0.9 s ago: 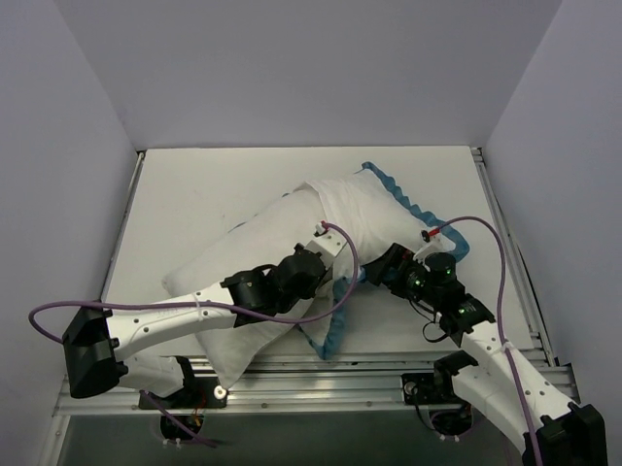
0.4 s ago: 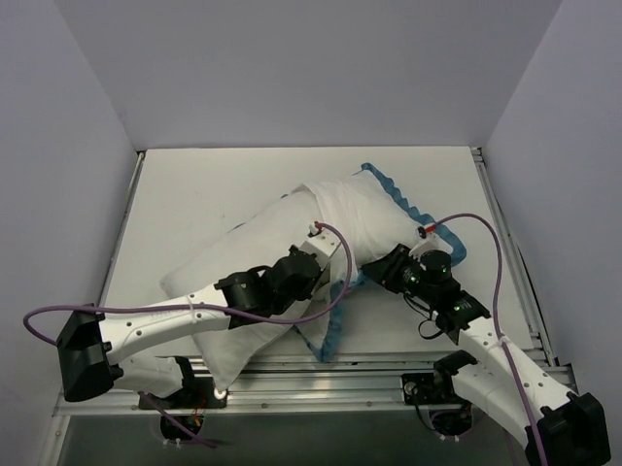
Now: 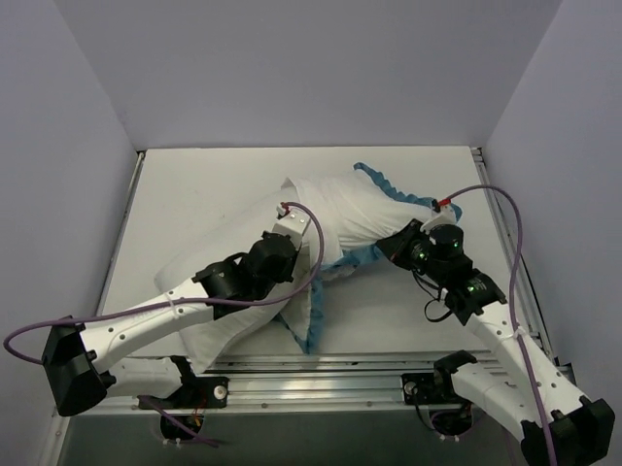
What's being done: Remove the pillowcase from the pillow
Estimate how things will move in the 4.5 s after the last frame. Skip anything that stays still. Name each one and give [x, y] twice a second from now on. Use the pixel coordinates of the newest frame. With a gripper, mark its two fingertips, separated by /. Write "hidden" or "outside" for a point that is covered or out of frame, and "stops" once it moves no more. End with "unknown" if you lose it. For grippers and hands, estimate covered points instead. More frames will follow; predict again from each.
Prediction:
white pillow: [286, 256] [261, 245] [233, 244] [181, 257] [178, 240] [196, 236] [203, 234] stops
white pillowcase with blue trim: [353, 232] [341, 234] [368, 229] [475, 207] [460, 222] stops
robot's left gripper: [289, 252]/[289, 252] [247, 239]/[247, 239] [219, 234]/[219, 234] [178, 240]/[178, 240] [179, 208]/[179, 208] [183, 181]/[220, 177] [131, 209]/[174, 203] [84, 280]/[128, 271] [78, 323]/[119, 310] [78, 322]/[120, 308]
robot's right gripper: [379, 242]/[381, 243] [441, 207]/[442, 209] [482, 155]/[484, 158] [529, 107]/[531, 110] [462, 195]/[469, 203] [436, 204]/[463, 224] [454, 187]/[496, 202] [496, 237]/[546, 251] [508, 265]/[557, 282] [508, 266]/[558, 284]

